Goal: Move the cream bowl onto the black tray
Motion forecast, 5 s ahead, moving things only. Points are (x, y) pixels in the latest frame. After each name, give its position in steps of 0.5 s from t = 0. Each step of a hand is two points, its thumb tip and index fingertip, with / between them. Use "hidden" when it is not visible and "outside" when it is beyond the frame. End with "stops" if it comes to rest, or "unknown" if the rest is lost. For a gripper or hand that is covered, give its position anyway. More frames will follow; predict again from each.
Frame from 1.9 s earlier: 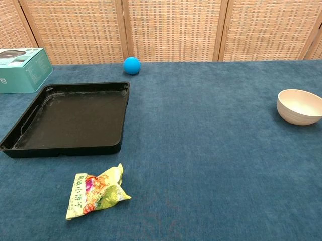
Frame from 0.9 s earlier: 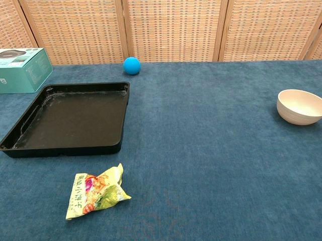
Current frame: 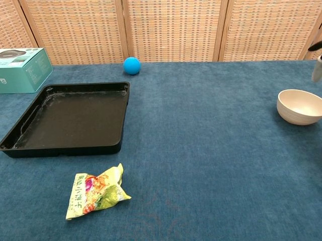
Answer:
cream bowl: (301, 107) (301, 107) (301, 107) (298, 102) (295, 97) (253, 87) (206, 96) (169, 107) (165, 110) stops
right robot hand: (321, 103)/(314, 81) (318, 115)/(299, 101) (308, 118)/(301, 108) (300, 120)/(304, 113) (296, 117)/(301, 111) (256, 108)/(259, 100) (209, 117)/(211, 109) (183, 132)/(171, 112) (204, 118)/(178, 75) (281, 108)/(252, 59) outside

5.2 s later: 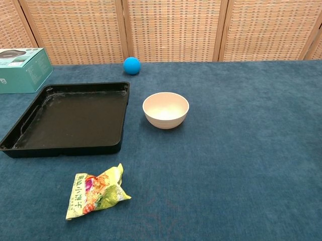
cream bowl: (166, 110) (166, 110) (166, 110) (166, 110) (166, 110) (166, 111) (156, 102) (118, 94) (85, 100) (76, 105) (73, 105)
left robot hand: outside (12, 103)/(33, 62) (87, 112)/(101, 90) (124, 120)/(135, 103) (143, 123)/(150, 112) (149, 124)/(153, 117) (141, 113)/(144, 108) (104, 106)/(107, 100) (71, 111)/(73, 105) (54, 115)/(61, 95) (40, 114)/(54, 72)

